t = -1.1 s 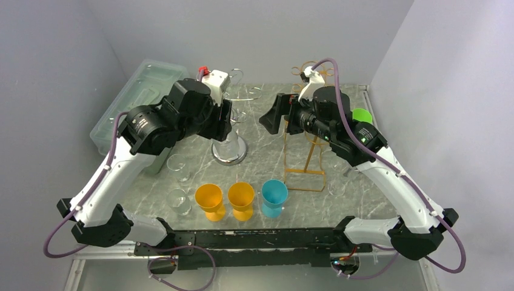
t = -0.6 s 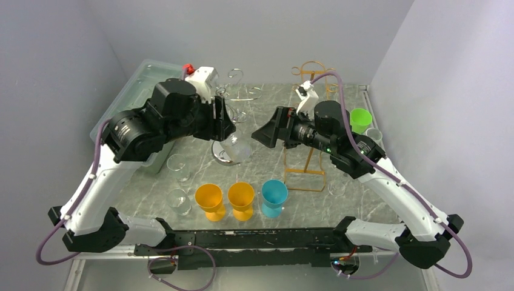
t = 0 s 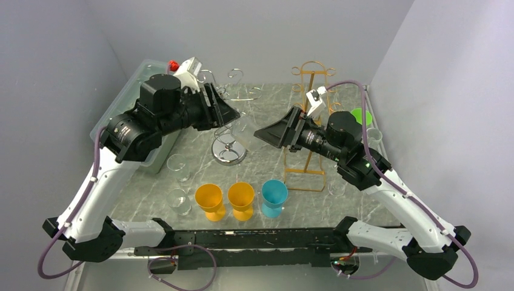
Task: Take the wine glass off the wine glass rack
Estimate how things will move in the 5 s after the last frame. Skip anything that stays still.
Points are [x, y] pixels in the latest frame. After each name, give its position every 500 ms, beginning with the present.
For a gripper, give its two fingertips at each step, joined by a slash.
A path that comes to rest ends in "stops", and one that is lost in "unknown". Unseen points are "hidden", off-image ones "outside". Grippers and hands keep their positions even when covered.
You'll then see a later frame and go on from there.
clear wine glass: [239, 124] [248, 110] [255, 99] [269, 90] [330, 51] [370, 76] hidden hidden [379, 180] [377, 186] [375, 189]
robot's left gripper: [225, 117]/[238, 114] [229, 107]/[239, 101] [234, 99]/[239, 90] [230, 99]/[240, 88] [221, 97]/[238, 93] [215, 103]/[235, 107] [216, 111]/[236, 118] [217, 117]/[236, 125] stops
robot's right gripper: [255, 132]/[267, 135] [256, 122]/[261, 125] [253, 109]/[253, 110] [263, 96]/[264, 97] [322, 54]/[324, 55] [365, 71]/[367, 73] [387, 133]/[389, 135] [374, 164]/[376, 166] [376, 177]/[377, 179] [374, 180]/[374, 182] [370, 185]/[371, 186]

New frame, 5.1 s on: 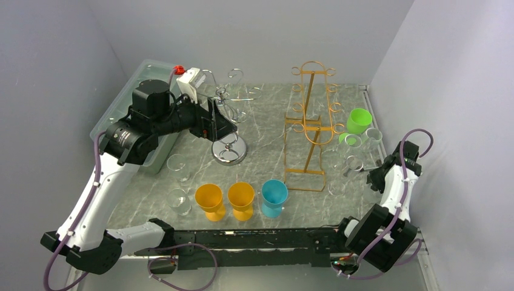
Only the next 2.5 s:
robot's left gripper: [218, 120]/[236, 128] [217, 120]/[235, 128] [217, 120]/[236, 128] [217, 120]/[236, 128] [216, 119]/[235, 127] [208, 107]/[231, 112]
robot's right gripper: [370, 185]/[371, 187] [371, 183]/[373, 187] [376, 175]/[380, 182] [385, 166]/[390, 176] [400, 130]/[411, 147] [352, 97]/[370, 111]

